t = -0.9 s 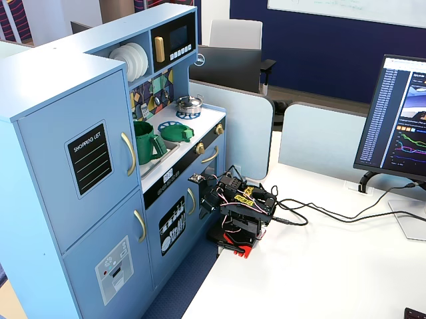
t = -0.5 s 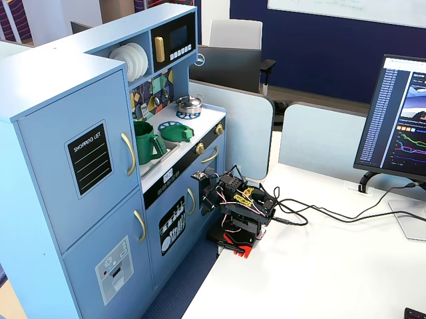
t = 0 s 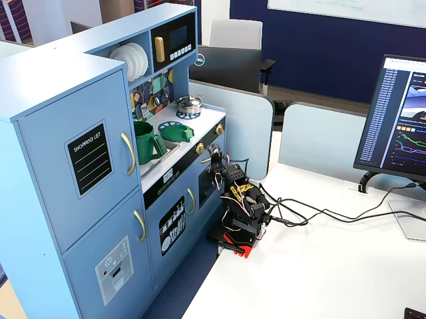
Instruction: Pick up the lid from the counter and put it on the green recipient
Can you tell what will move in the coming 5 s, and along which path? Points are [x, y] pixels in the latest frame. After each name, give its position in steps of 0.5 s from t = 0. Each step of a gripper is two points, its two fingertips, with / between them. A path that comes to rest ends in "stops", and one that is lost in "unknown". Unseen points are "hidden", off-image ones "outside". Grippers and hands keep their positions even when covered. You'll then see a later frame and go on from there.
green lid: [176, 133] [176, 133] [176, 133] [176, 133] [175, 132] [162, 124] [146, 114] [139, 120] [141, 121] [141, 122] [140, 125]
black robot gripper: [217, 190]/[215, 188] [186, 145]/[187, 143] [181, 138]/[183, 136] [177, 136]/[183, 132] [179, 135]/[183, 131] [168, 127]/[171, 123] [153, 117]/[156, 114] [144, 123]/[149, 119] [147, 123]/[152, 120] [148, 124]/[152, 120] [145, 126]/[150, 122]

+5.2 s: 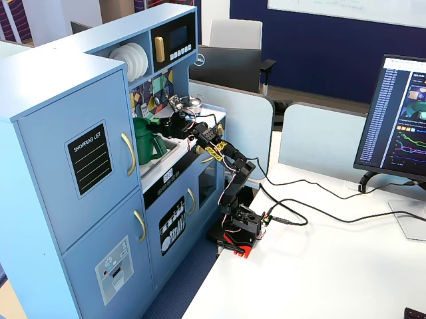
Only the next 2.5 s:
black robot gripper: [144, 128]/[150, 123] [141, 129]/[149, 120] [152, 139]/[163, 127] [180, 172]/[187, 164] [192, 207]/[194, 204] [199, 216]/[200, 215]

